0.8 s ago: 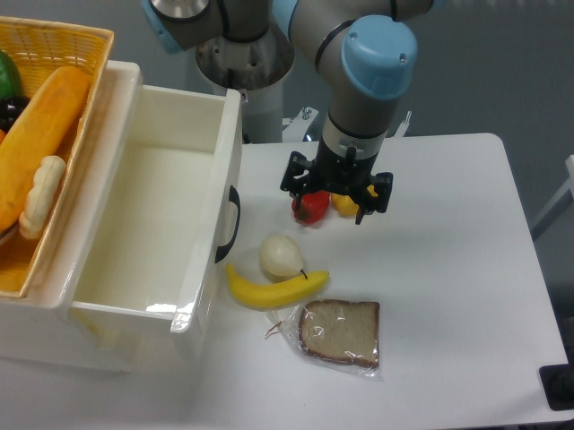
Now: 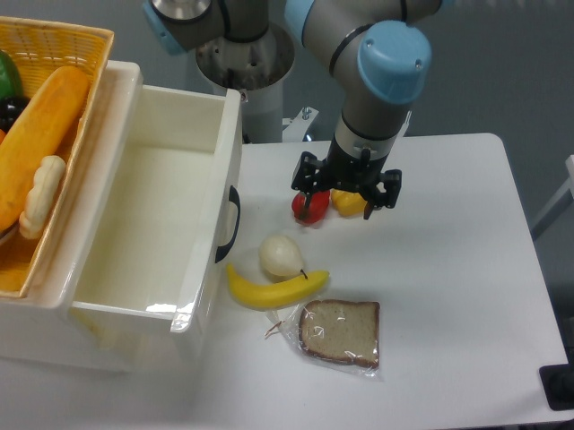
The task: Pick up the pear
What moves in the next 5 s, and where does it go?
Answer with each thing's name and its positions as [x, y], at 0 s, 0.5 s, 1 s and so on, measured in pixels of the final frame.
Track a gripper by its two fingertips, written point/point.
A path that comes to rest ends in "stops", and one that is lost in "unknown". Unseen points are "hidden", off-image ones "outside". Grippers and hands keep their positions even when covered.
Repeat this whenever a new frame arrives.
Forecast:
pale pear: [282, 256] [282, 256] [282, 256] [282, 256] [282, 256] [282, 256] [282, 256] [282, 256] [280, 256] [280, 256] [294, 259]
gripper: [364, 215]/[310, 204] [347, 212]/[296, 210] [333, 226]/[286, 234] [320, 230]/[276, 245] [318, 241]/[277, 259] [307, 246]/[265, 263] [303, 246]/[262, 263] [303, 246]/[261, 262] [296, 248]/[258, 262] [293, 250]/[265, 260] [306, 256]/[277, 263]

